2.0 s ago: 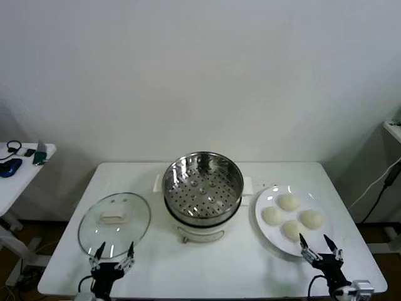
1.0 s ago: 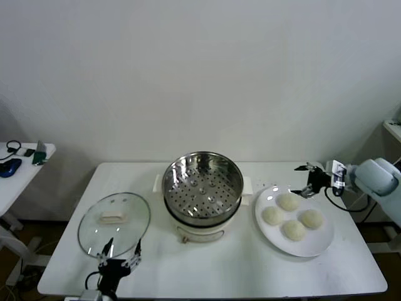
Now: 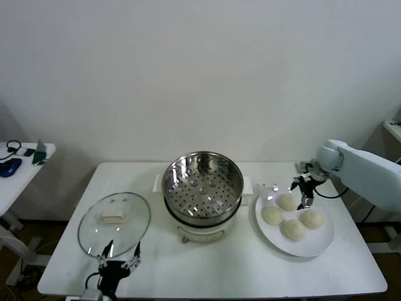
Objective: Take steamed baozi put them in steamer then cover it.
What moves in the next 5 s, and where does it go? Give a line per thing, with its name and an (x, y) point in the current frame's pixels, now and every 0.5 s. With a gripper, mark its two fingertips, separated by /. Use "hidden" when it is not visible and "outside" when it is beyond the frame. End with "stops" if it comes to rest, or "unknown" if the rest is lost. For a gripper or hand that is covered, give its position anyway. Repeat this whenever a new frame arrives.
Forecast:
white baozi: (288, 202) (288, 202) (287, 198) (257, 184) (227, 171) (207, 166) (202, 174) stops
robot's left gripper: (113, 241)/(139, 242) (115, 243)/(141, 244) (116, 243)/(141, 245) (115, 243)/(141, 245) (113, 240)/(139, 241) (114, 240)/(140, 242) (115, 240)/(141, 242) (121, 239)/(147, 242) (121, 239)/(147, 242) (118, 242)/(145, 244) (117, 245)/(144, 247)
robot's right gripper: (291, 191)/(296, 211) (288, 193)/(292, 211) (286, 186)/(290, 202) (246, 141)/(258, 158) (207, 153)/(226, 161) (198, 170)/(217, 174) (192, 169)/(213, 174) (234, 143)/(253, 160) (278, 184)/(286, 207) (279, 200)/(286, 222) (274, 206)/(279, 226)

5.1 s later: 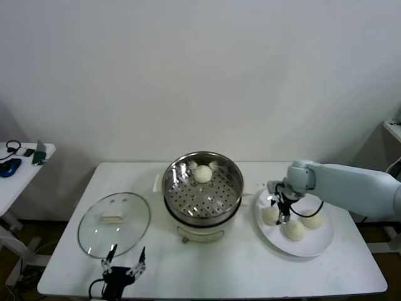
white baozi: (273, 216) (250, 199) (227, 182) (204, 166) (197, 173) (189, 180) (181, 187) stops
white baozi: (294, 230) (294, 230) (294, 230) (294, 230) (294, 230) (294, 230) (294, 230) (294, 230) (294, 230) (294, 230) (292, 222)
robot's left gripper: (117, 245)/(143, 248) (118, 245)/(144, 247) (119, 243)/(146, 246) (117, 240)/(144, 243) (115, 240)/(143, 242) (118, 239)/(144, 241) stops
robot's right gripper: (273, 206)/(278, 225) (273, 198)/(277, 216) (252, 151)/(257, 171) (202, 159)/(209, 179) (185, 174)/(191, 192) (181, 177)/(188, 197) (220, 165)/(229, 186) (285, 192)/(296, 215) (296, 213)/(306, 236) (294, 219)/(302, 242) (293, 219)/(299, 238)

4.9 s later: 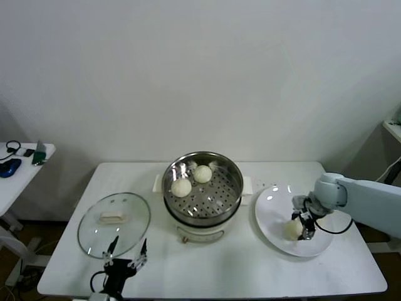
white baozi: (294, 230) (280, 191) (252, 172) (218, 187) (204, 206) stops
white baozi: (311, 219) (311, 219) (311, 219) (311, 219) (311, 219) (311, 219) (311, 219) (311, 219) (311, 219) (312, 218) (309, 209)
robot's right gripper: (293, 221)/(300, 240) (285, 195)/(294, 213) (240, 154)/(258, 169) (206, 192)/(228, 197) (197, 204)/(218, 207) (203, 187)/(228, 193) (268, 157)/(287, 176) (314, 191)/(325, 213) (317, 206)/(325, 229) (311, 209)/(318, 230) (311, 208)/(316, 224)

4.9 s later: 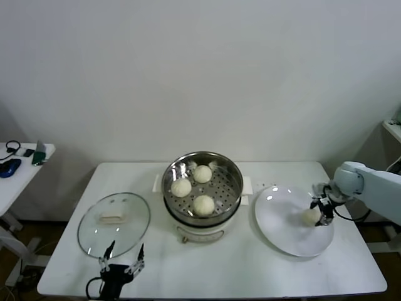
white baozi: (313, 216) (287, 183) (236, 163) (223, 181) (222, 184) (221, 188) stops
robot's left gripper: (115, 242)/(142, 244) (116, 238)/(143, 241) (114, 235)/(141, 237) (112, 235)/(139, 237) (111, 234)/(139, 236) (110, 233)/(138, 235) (111, 226)/(139, 227) (111, 218)/(139, 223) (104, 215)/(132, 222) (88, 209)/(115, 219) (97, 213)/(109, 226)
robot's right gripper: (312, 210)/(318, 227) (288, 169)/(292, 186) (235, 156)/(240, 174) (223, 174)/(230, 191) (220, 179)/(228, 197) (222, 169)/(231, 191) (221, 128)/(214, 150) (260, 124)/(243, 141) (301, 166)/(278, 173) (319, 213)/(294, 215) (319, 236)/(293, 235)

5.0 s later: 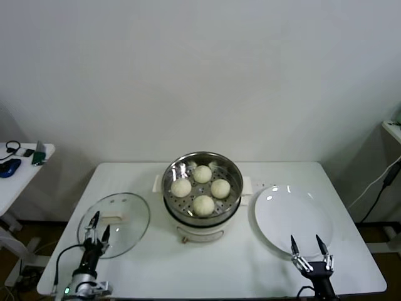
glass lid with white handle: (114, 225) (114, 225) (114, 225) (122, 207) (130, 188) (138, 169) (190, 177) (208, 180) (207, 183) (203, 184) (203, 184)
robot's left gripper: (97, 213)/(109, 226) (104, 204)/(110, 217) (107, 206)/(109, 214) (106, 209)/(107, 210) (92, 184)/(92, 186) (121, 151)/(122, 152) (178, 156)/(178, 158) (203, 159)/(203, 161) (201, 163)/(202, 164) (197, 164)/(197, 165) (197, 166)/(197, 167)
robot's right gripper: (319, 236)/(293, 235) (320, 244)/(294, 243) (319, 246)/(294, 244) (320, 247)/(294, 245) (323, 246)/(297, 244) (324, 245)/(296, 243) (327, 245)/(299, 243) (332, 248)/(305, 244) stops

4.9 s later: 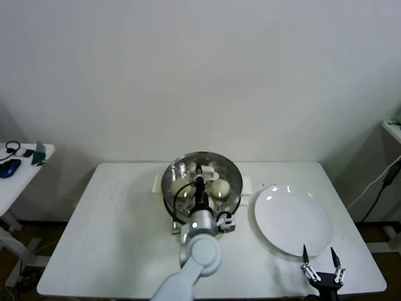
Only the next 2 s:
robot's left gripper: (197, 165)/(197, 167) (198, 167)/(199, 175) (170, 164)/(183, 182) (122, 188)/(149, 197) (103, 213)/(130, 216)
robot's right gripper: (334, 249)/(306, 245) (332, 248)/(304, 245) (330, 249)/(302, 245) (324, 242)/(297, 240) (324, 241)/(296, 240)

